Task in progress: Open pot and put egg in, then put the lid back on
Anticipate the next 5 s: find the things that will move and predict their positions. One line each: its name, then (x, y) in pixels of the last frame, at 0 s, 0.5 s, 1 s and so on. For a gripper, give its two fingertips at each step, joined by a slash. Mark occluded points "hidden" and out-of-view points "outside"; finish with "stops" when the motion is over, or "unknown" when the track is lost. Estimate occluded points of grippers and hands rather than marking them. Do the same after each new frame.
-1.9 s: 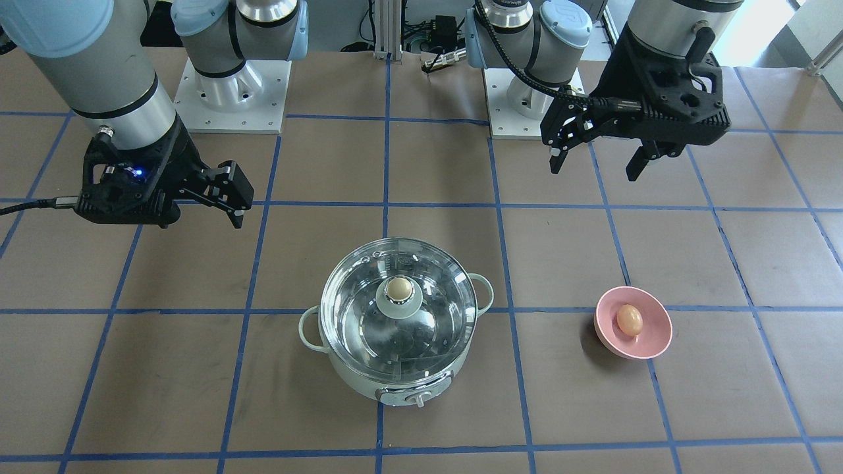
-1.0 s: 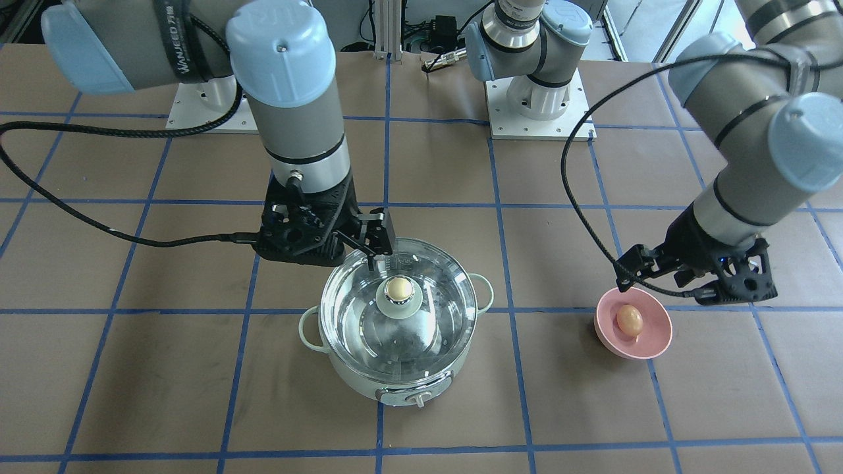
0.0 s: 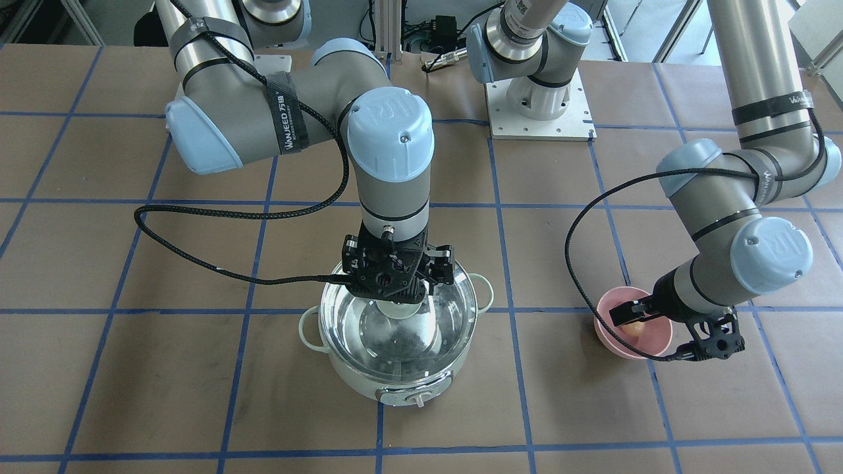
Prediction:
glass pot lid with knob: (399, 309) (399, 308) (398, 306) (359, 298) (285, 284) (211, 270) (175, 262) (172, 260) stops
brown egg: (630, 320) (630, 320) (630, 320) (630, 320) (630, 320) (630, 320) (630, 320) (630, 320) (630, 320) (620, 311) (603, 295)
robot's left gripper: (662, 310)/(617, 322) (655, 313)/(610, 323) (651, 315)/(606, 321) (650, 316)/(605, 320) (649, 318)/(603, 320) (649, 319)/(603, 320) (648, 320)/(603, 321) (645, 321)/(603, 321) (632, 322)/(611, 322) (642, 320)/(620, 320) (646, 297)/(621, 298)
robot's right gripper: (428, 295)/(370, 288) (421, 298)/(377, 293) (414, 294)/(383, 291) (392, 271)/(358, 268) (281, 254)/(243, 251) (196, 246)/(157, 244) (182, 243)/(143, 241) stops

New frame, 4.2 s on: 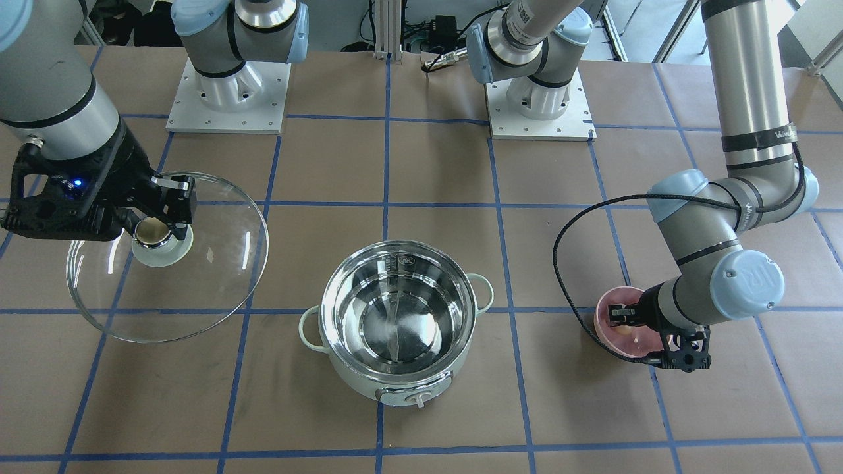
glass pot lid with knob: (167, 257) (168, 256) (168, 254) (169, 254) (169, 254) (169, 254) (171, 254) (172, 254) (175, 255) (193, 259) (216, 264)
brown egg: (630, 320) (613, 304) (595, 288) (524, 298) (435, 316) (393, 324) stops
robot's left gripper: (633, 322)/(612, 322) (649, 312)/(626, 313) (624, 286)/(599, 287) (526, 285)/(499, 287) (424, 308)/(397, 311) (405, 322)/(380, 325) (405, 324)/(381, 327) (410, 322)/(376, 327) (419, 317)/(367, 324) (431, 267)/(375, 273) (455, 185)/(396, 190)
robot's right gripper: (177, 238)/(138, 237) (178, 238)/(139, 237) (179, 237)/(140, 235) (178, 237)/(139, 235) (178, 236)/(139, 235) (179, 236)/(140, 235) (181, 237)/(143, 235) (182, 237)/(144, 236) (185, 238)/(147, 237) (191, 239)/(153, 238) (206, 244)/(169, 244)

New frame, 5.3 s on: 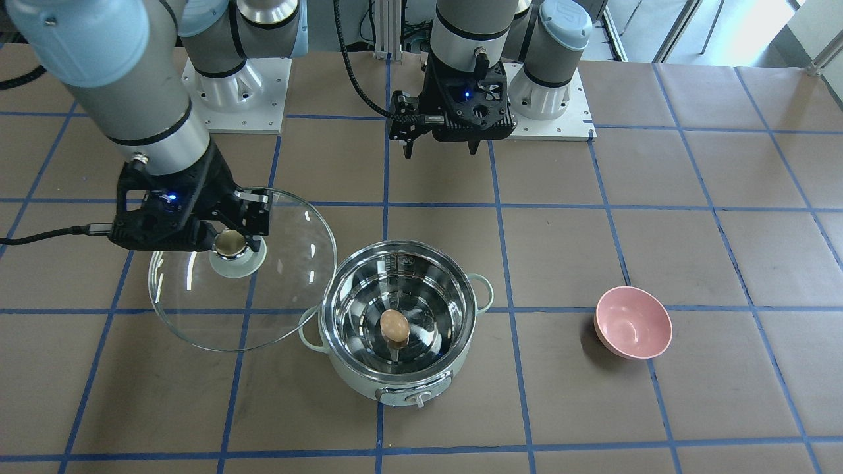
glass pot lid with knob: (242, 270) (313, 281) (382, 292) (395, 301) (401, 306) stops
robot's left gripper: (468, 152)/(409, 156) (543, 143)/(481, 141) (585, 134)/(522, 129) (604, 133)/(539, 130) (608, 132)/(543, 130) (614, 133)/(549, 131) (614, 133)/(548, 131) (606, 136)/(541, 132) (608, 139)/(543, 135) (615, 142)/(548, 139) (620, 142)/(553, 140)
robot's right gripper: (253, 251)/(216, 250) (334, 260)/(299, 259) (394, 271)/(360, 269) (414, 282)/(382, 280) (415, 291)/(383, 289) (414, 296)/(382, 294) (414, 301)/(383, 299) (413, 298)/(382, 296) (413, 297)/(382, 295) (414, 296)/(383, 294) (422, 282)/(368, 281)

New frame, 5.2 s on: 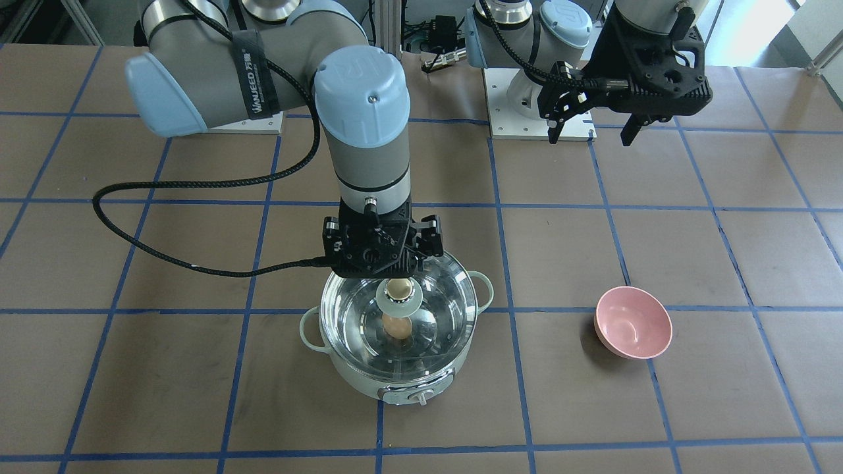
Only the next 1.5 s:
robot's right gripper: (415, 270)/(353, 270) (298, 241)/(228, 238) (201, 218)/(124, 214) (197, 217)/(120, 214)

